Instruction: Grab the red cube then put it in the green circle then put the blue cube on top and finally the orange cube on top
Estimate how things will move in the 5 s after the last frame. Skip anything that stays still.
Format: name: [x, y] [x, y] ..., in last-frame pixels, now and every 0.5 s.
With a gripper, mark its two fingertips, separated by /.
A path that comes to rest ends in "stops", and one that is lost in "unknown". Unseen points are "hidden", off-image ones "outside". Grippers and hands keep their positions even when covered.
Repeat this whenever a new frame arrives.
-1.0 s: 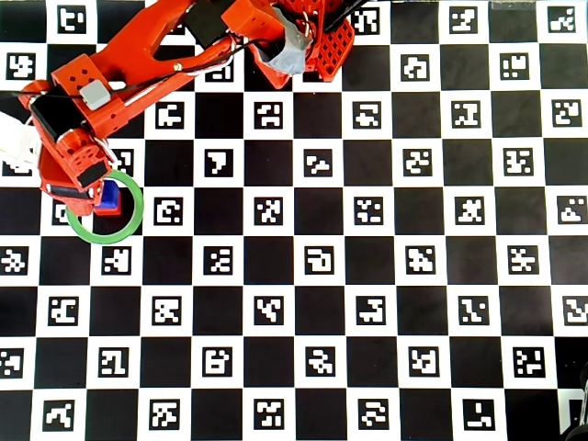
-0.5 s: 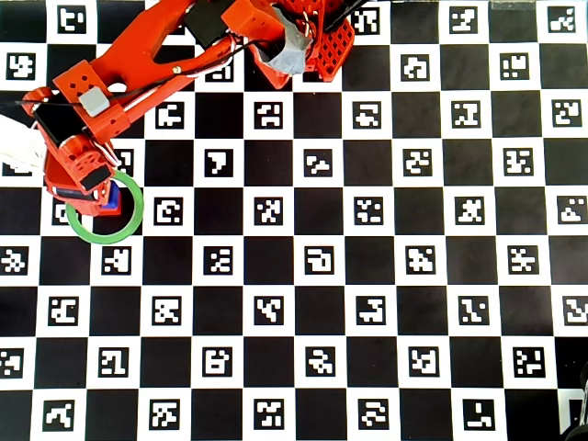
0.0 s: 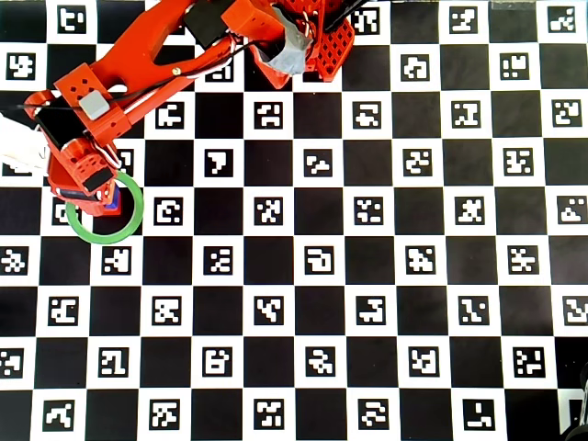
red robot gripper: [101, 179]/[97, 203] [101, 179]/[95, 232] [109, 177]/[102, 248] [129, 172]/[126, 244] [158, 168]/[159, 236] [225, 165]/[229, 207] [280, 160]/[288, 178] [293, 147]/[302, 153] [302, 144]/[311, 149] [298, 146]/[306, 151] [295, 147]/[302, 152]

